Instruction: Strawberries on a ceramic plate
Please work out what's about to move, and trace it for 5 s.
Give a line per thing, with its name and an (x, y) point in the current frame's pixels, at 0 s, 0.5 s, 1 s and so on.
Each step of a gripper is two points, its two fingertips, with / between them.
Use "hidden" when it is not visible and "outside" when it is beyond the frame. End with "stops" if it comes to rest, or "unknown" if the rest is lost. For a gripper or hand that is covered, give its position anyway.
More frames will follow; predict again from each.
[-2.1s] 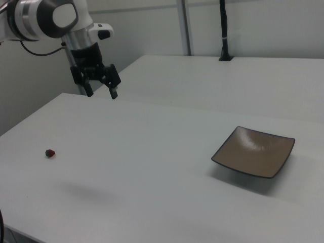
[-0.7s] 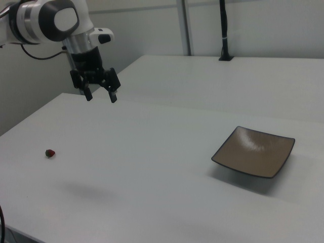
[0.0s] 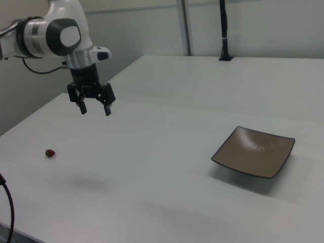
gripper: (108, 115)/(86, 113) (105, 126)/(84, 125) (102, 134)/(80, 133) (82, 133)/(61, 132) (58, 134)/(41, 129) (52, 144)/(37, 138) (56, 151)/(40, 145) (58, 154)/(42, 149) (56, 155)/(46, 151) (54, 154)/(49, 153) (59, 153)/(53, 151)

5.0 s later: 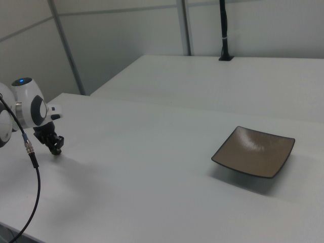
small red strawberry: (56, 151) (62, 138) (67, 125) (76, 114) (98, 113) (120, 112) (164, 119) (206, 126) (233, 143) (252, 152) (257, 154)
gripper: (59, 153)/(54, 151) (67, 141)/(61, 139) (70, 128)/(65, 127) (78, 114)/(71, 112) (97, 111)/(89, 111) (125, 114)/(117, 114) (169, 116)/(159, 115) (213, 128)/(204, 127) (240, 145)/(231, 143) (257, 153)/(249, 152) (271, 147)/(263, 146)

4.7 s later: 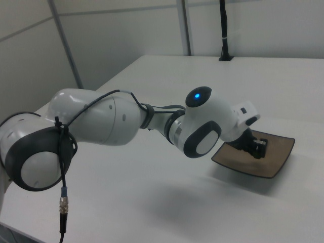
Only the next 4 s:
gripper: (263, 155)/(254, 153) (273, 146)/(264, 144) (268, 148)/(255, 146) (263, 141)/(239, 137) (210, 119)/(185, 114) (146, 104)/(118, 97) (106, 94)/(79, 88) (106, 98)/(82, 95) (131, 104)/(107, 101)

